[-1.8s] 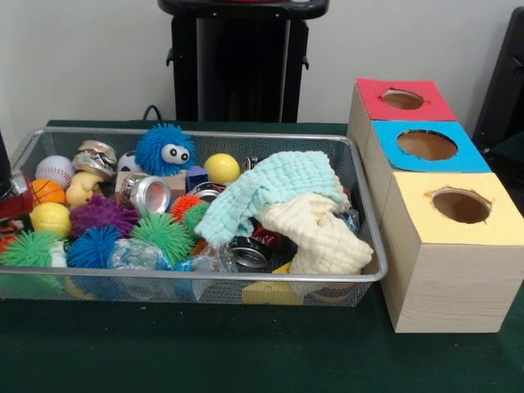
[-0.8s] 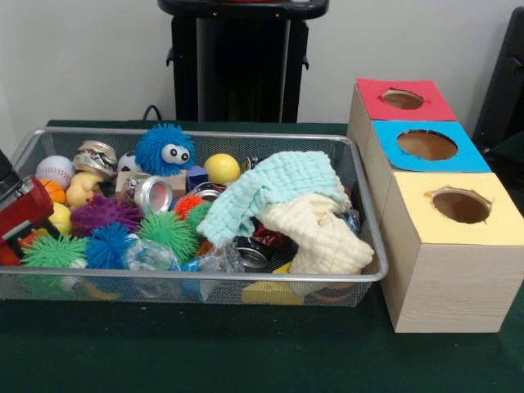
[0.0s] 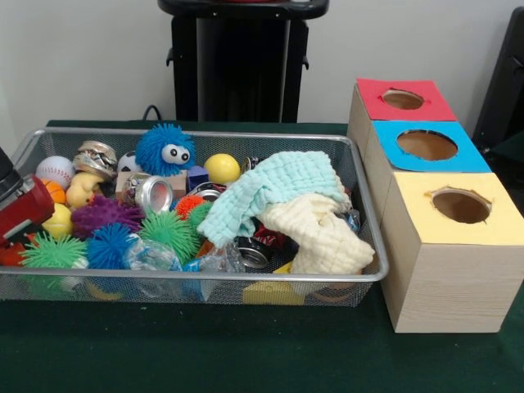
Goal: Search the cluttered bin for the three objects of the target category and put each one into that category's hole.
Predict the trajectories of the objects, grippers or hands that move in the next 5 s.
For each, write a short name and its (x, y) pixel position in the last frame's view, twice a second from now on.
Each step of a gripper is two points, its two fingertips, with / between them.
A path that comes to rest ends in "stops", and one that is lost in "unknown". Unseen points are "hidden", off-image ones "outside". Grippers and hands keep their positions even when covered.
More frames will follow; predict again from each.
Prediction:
green spiky ball with eyes: (53, 262) (61, 253) (92, 234) (126, 212) (159, 194) (187, 188) (217, 197) (219, 199) (216, 201) stops
gripper: (57, 274)/(57, 274) (60, 266)/(60, 266) (79, 235)/(79, 235) (108, 215)/(108, 215) (141, 192)/(141, 192) (180, 183)/(180, 183) (210, 190)/(210, 190) (218, 181)/(200, 203) (215, 180)/(196, 202) (203, 177)/(184, 198) (190, 176)/(171, 196)

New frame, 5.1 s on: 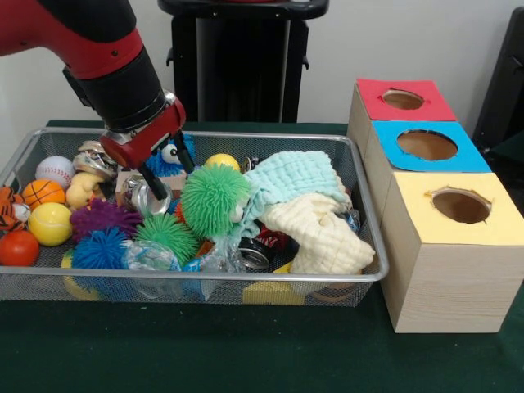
gripper: (186, 176)/(167, 196) (167, 186)/(147, 205) (128, 213)/(103, 230) (95, 224)/(68, 239) (84, 226)/(58, 241) (89, 232)/(64, 247) (83, 233)/(56, 248) (85, 232)/(57, 247) (96, 227)/(67, 242) (122, 231)/(95, 248) (126, 246)/(98, 262)

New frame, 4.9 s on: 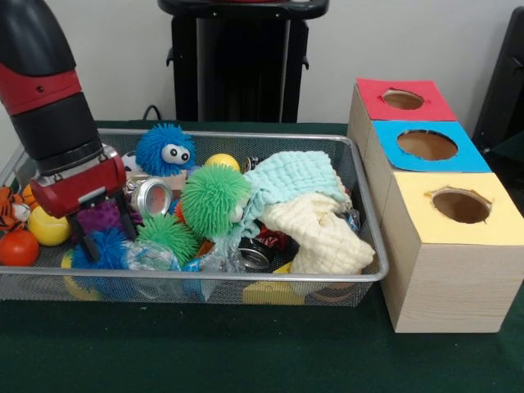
blue spiky ball with eyes: (102, 262) (106, 263) (105, 264) (102, 264) (95, 262) (98, 235) (119, 192) (129, 178) (122, 217) (120, 242) (121, 242)
gripper: (128, 243)/(100, 259) (134, 255)/(108, 271) (144, 265)/(122, 281) (126, 278)/(126, 278) (113, 274)/(113, 274) (99, 239)/(99, 239) (131, 185)/(131, 185) (163, 161)/(161, 162) (184, 148)/(165, 162) (186, 146)/(167, 160) (190, 143)/(170, 156)

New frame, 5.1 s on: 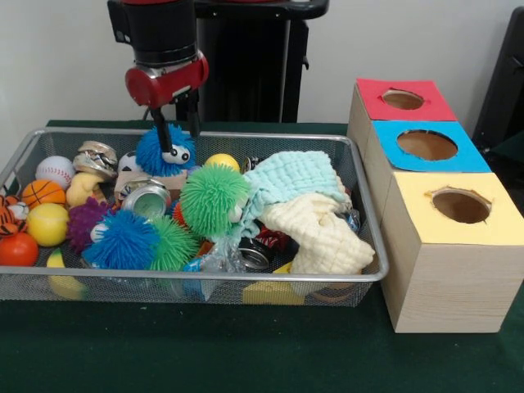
gripper: (190, 138)/(171, 150) (182, 109)/(162, 117) (176, 76)/(157, 82) (194, 50)/(179, 56) (177, 36)/(158, 41) (173, 34)/(153, 38) (171, 32)/(150, 36) (179, 41)/(159, 46) (183, 91)/(164, 99) (157, 125)/(136, 137) (119, 129)/(97, 143)

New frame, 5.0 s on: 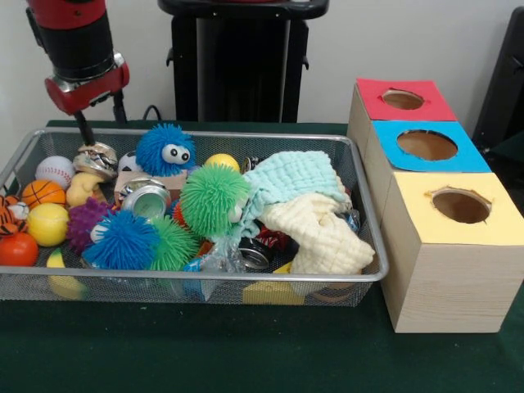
gripper: (118, 129)/(96, 143) (71, 153)/(47, 167) (46, 163)/(21, 176) (49, 166)/(26, 179) (52, 163)/(29, 176) (55, 158)/(32, 172) (56, 161)/(34, 175) (57, 164)/(34, 177) (58, 166)/(35, 179) (52, 170)/(39, 178) (52, 170)/(39, 178)

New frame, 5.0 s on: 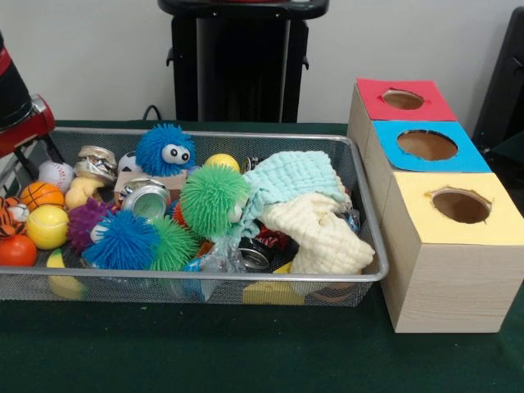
white baseball: (56, 178) (62, 170) (64, 151) (66, 134) (76, 127) (69, 165) (61, 231) (36, 256) stops
gripper: (52, 170)/(39, 178) (59, 161)/(46, 168) (60, 134)/(46, 141) (59, 117)/(44, 124) (71, 110)/(55, 118) (67, 146)/(49, 152) (85, 181)/(82, 182) (133, 189)/(111, 198) (151, 187)/(125, 199) (185, 167)/(163, 180) (220, 166)/(201, 181)

